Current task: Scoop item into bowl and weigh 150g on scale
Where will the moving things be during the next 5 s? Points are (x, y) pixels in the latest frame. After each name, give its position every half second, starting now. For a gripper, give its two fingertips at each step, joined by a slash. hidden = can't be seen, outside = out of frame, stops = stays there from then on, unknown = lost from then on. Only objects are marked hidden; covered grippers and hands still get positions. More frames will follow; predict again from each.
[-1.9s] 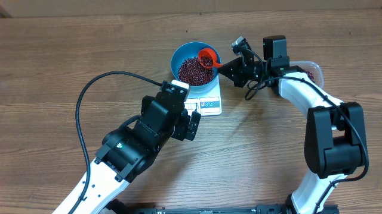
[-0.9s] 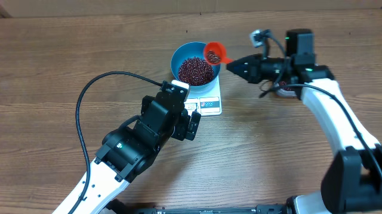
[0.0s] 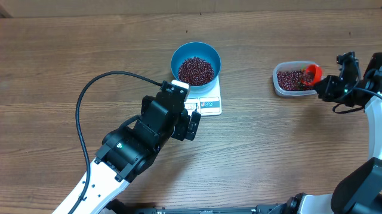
orange scoop with blue handle tip: (315, 77) (309, 78) (299, 76) (296, 84) (299, 87) stops
robot's right gripper: (315, 86)/(315, 86) (312, 86)/(312, 86) (297, 84)/(297, 84) (293, 85)/(293, 85) (297, 83)/(297, 84) (290, 85)/(297, 103) (299, 92)/(323, 111) (314, 83)/(348, 91) stops

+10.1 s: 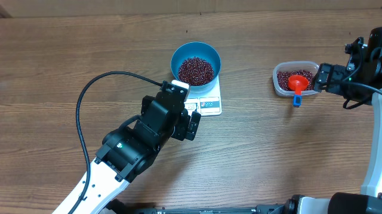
robot's left gripper: (163, 101)/(195, 112) (150, 121)/(182, 131) (117, 131)/(151, 134) (86, 124)/(125, 125) (91, 116)/(129, 119) (94, 116)/(129, 118) (101, 126)/(133, 125) stops

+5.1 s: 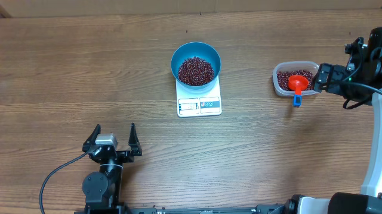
robot's right gripper: (314, 83)/(348, 91) (314, 83)/(348, 91) (315, 78)/(350, 85) (310, 64)/(344, 68) (296, 84)/(331, 78) (285, 108)/(319, 100) (279, 120)/(312, 113) (281, 121)/(313, 117) (282, 121)/(315, 117) (276, 120)/(309, 117) (275, 120)/(308, 117)

